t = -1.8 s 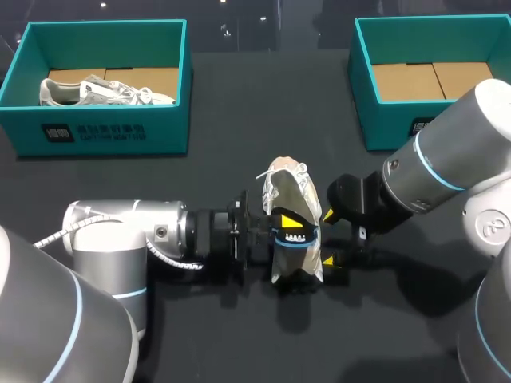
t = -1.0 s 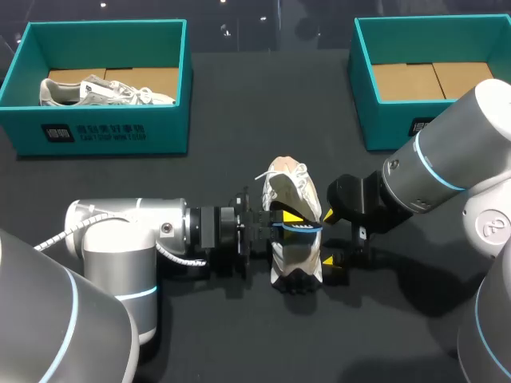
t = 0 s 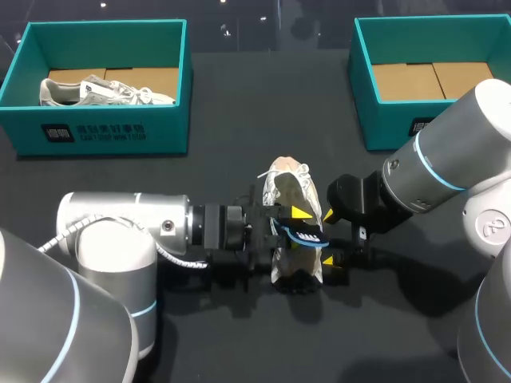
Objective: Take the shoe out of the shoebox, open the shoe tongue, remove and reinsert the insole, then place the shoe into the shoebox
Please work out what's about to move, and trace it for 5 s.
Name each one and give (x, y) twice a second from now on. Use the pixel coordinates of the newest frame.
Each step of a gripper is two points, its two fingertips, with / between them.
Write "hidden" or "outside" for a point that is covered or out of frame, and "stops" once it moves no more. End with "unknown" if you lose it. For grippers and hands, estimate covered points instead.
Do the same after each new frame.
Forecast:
black insole with blue edge: (300, 232) (298, 227) (296, 223) stops
robot's left gripper: (310, 220)/(310, 237) (306, 229)/(306, 232) (300, 226)/(300, 228) (307, 218)/(306, 232) (304, 230)/(303, 236) (299, 226)/(299, 228) (307, 220)/(306, 229) (300, 232)/(300, 234) (300, 224)/(299, 227) (309, 222)/(306, 239) (302, 233)/(301, 235)

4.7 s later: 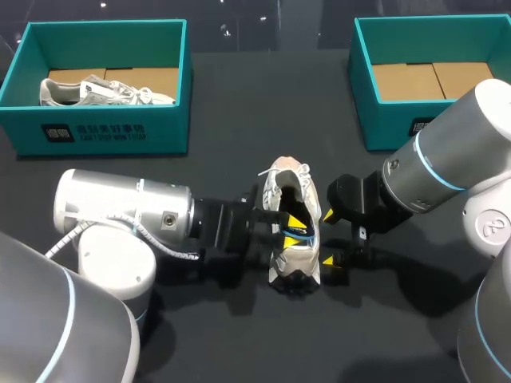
robot's left gripper: (304, 229)/(302, 240) (303, 229)/(303, 231) (307, 222)/(303, 241) (294, 218)/(287, 240) (277, 224)/(267, 245) (251, 231)/(239, 250) (220, 231)/(219, 232) (218, 229)/(218, 229) (241, 213)/(241, 213) (256, 209)/(256, 209) (272, 211)/(272, 211)
robot's right gripper: (327, 266)/(327, 228) (327, 266)/(327, 228) (327, 266)/(327, 228) (327, 266)/(327, 228) (337, 262)/(337, 224) (369, 250)/(369, 213) (386, 253)/(387, 215) (388, 254)/(388, 215) (409, 253)/(411, 216) (414, 255)/(416, 217) (414, 255)/(416, 217)

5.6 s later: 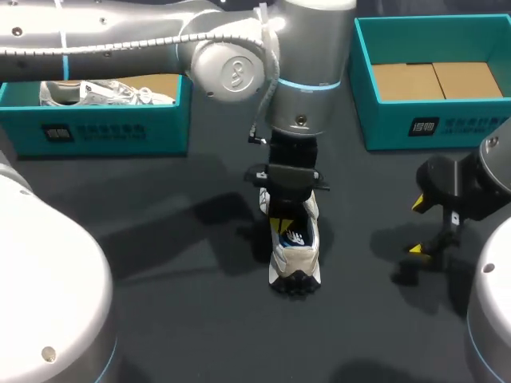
robot's left gripper: (278, 230)/(277, 230) (279, 243)/(278, 243) (279, 243)/(279, 243) (276, 254)/(276, 254) (289, 250)/(289, 250) (284, 261)/(284, 261) (295, 255)/(295, 255) (296, 251)/(296, 251) (294, 230)/(294, 230) (300, 220)/(289, 222) (302, 217)/(284, 219)

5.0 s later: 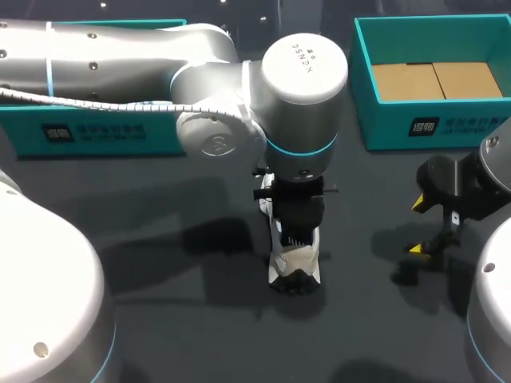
robot's left gripper: (302, 217)/(284, 219) (315, 213)/(273, 217) (315, 207)/(273, 213) (302, 183)/(276, 187) (294, 178)/(284, 180) (293, 205)/(288, 205) (298, 215)/(290, 216) (297, 223)/(286, 225) (301, 215)/(262, 231) (307, 219)/(266, 245) (304, 217)/(282, 253)

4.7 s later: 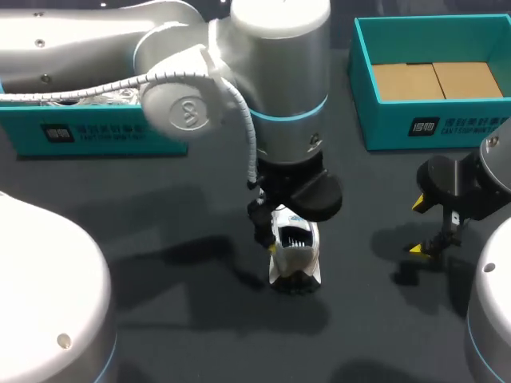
white and beige sneaker: (291, 224) (291, 224) (291, 224) (291, 224) (291, 224) (291, 223) (291, 211) (279, 181) (249, 132) (221, 104) (156, 50)
robot's left gripper: (306, 218)/(272, 249) (305, 225)/(293, 264) (301, 236)/(306, 277) (299, 248)/(303, 290) (298, 256)/(299, 296) (296, 265)/(296, 292) (298, 274)/(298, 280) (282, 241)/(282, 248) (250, 189)/(250, 196) (228, 166)/(228, 173) (144, 97)/(142, 103)

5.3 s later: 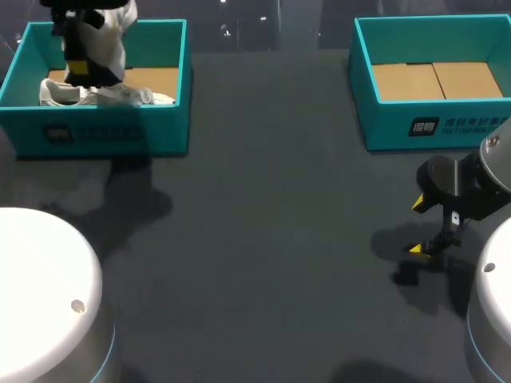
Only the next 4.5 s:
white and beige sneaker: (101, 22) (69, 11) (45, 4) (32, 4) (25, 3) (38, 2) (50, 2) (59, 5) (66, 10) (72, 14)
robot's left gripper: (82, 68)/(81, 73) (31, 48)/(28, 52) (3, 30)/(0, 34) outside (1, 9)/outside outside outside outside outside (8, 15)/(1, 13)

